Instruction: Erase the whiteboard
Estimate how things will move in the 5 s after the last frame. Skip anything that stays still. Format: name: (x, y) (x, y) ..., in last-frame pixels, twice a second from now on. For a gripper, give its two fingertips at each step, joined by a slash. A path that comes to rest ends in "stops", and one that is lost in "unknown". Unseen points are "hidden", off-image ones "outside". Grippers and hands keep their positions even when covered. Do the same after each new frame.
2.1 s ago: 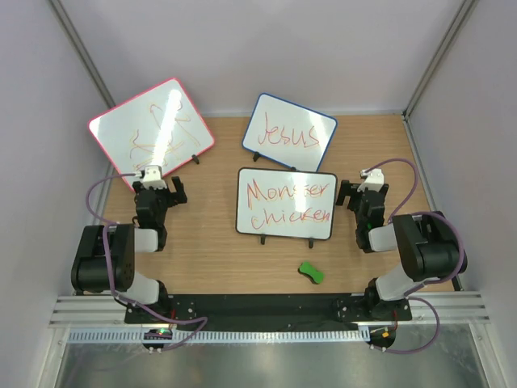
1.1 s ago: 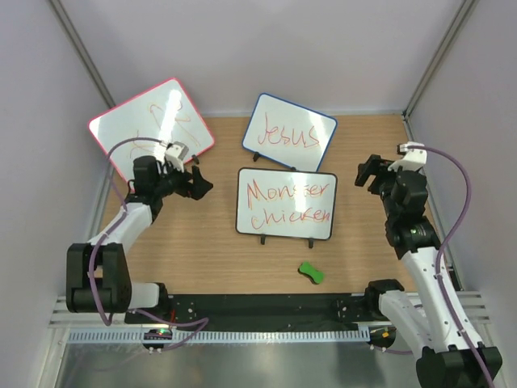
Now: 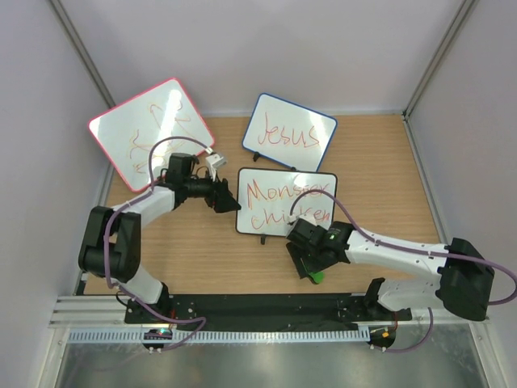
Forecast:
robot's left gripper: (233, 196)/(241, 206) (234, 197)/(242, 207) (234, 198)/(242, 207) (237, 198)/(243, 206) (242, 197)/(245, 201) (245, 202)/(245, 203) stops
robot's right gripper: (302, 274)/(320, 266) (304, 276)/(318, 270) (304, 277)/(316, 273) (304, 278)/(312, 275) (301, 277)/(307, 274) (299, 273)/(305, 271) (274, 203)/(280, 199) (255, 190)/(261, 186) (265, 187)/(271, 184) (244, 199)/(249, 196) (276, 181)/(283, 179)

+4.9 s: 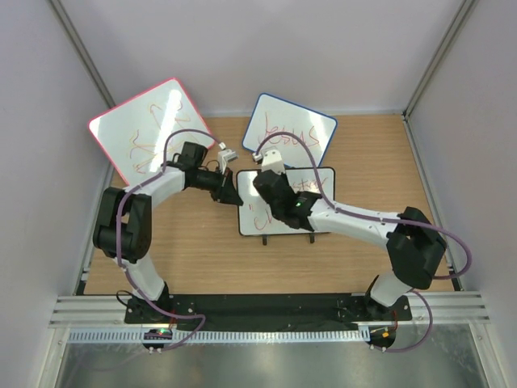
robot's right gripper: (271, 184)/(277, 182) (247, 185)/(253, 182) (247, 205)/(253, 202) (252, 197)/(258, 194) (256, 183)/(262, 180) (267, 212)/(273, 210) (254, 219)/(259, 216) (287, 219)/(293, 217) (275, 215)/(279, 210) (257, 198)/(262, 194) (273, 222)/(277, 218)

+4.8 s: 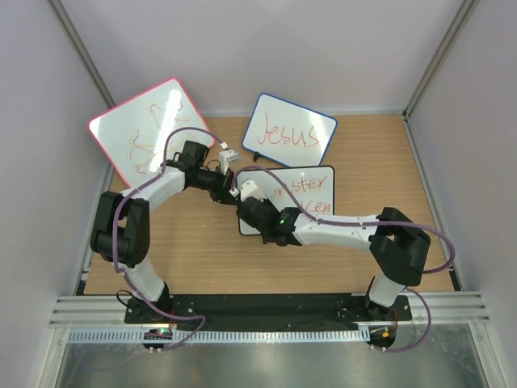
robot's right gripper: (266, 214)/(271, 211) (276, 227)/(278, 221) (268, 230)/(268, 224) (253, 223)/(254, 217) (265, 225)/(265, 219) (275, 227)/(276, 221) (271, 224)/(271, 218) (285, 227)/(286, 221) (282, 226)/(283, 220) (267, 222)/(268, 216) (269, 223)/(270, 218)

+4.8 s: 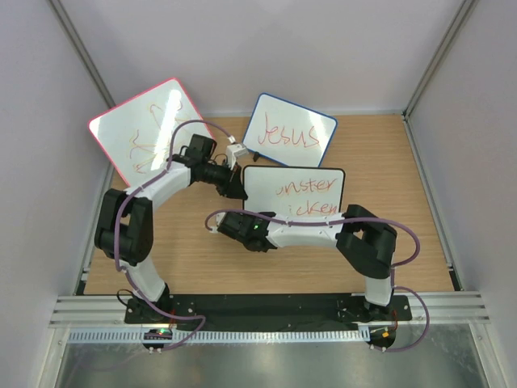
robot's right gripper: (266, 222)/(267, 217) (276, 226)/(278, 221) (298, 226)/(301, 220) (285, 220)/(287, 215) (278, 230)/(281, 225) (278, 229)/(282, 225) (277, 221)/(280, 216) (283, 230)/(287, 225) (276, 229)/(280, 225) (286, 227)/(290, 223) (288, 224)/(292, 220)

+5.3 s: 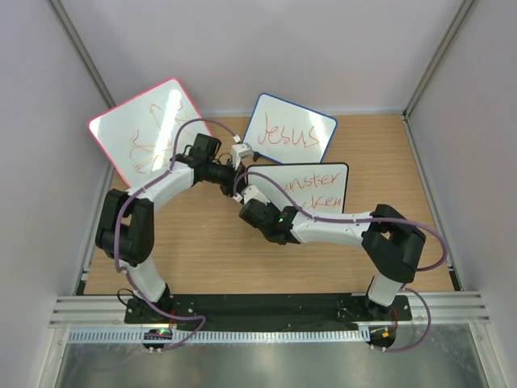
robot's right gripper: (274, 220)/(278, 216) (308, 188)/(313, 186) (296, 187)/(302, 184) (287, 185)/(292, 183) (326, 172)/(331, 171) (279, 184)/(284, 182) (333, 173)/(339, 172) (317, 179)/(322, 178) (316, 179)/(322, 177) (338, 173)/(343, 172) (328, 193)/(333, 192)

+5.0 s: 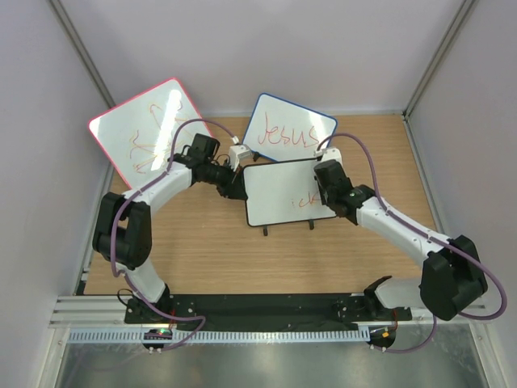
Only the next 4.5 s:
robot's right gripper: (328, 192)/(334, 191) (331, 167)/(337, 166) (333, 205)/(338, 205) (308, 209)/(313, 207) (290, 205)/(295, 203) (327, 190)/(333, 189) (288, 203)/(293, 201) (331, 191)/(337, 191) (329, 179)/(335, 179) (333, 193)/(339, 193)

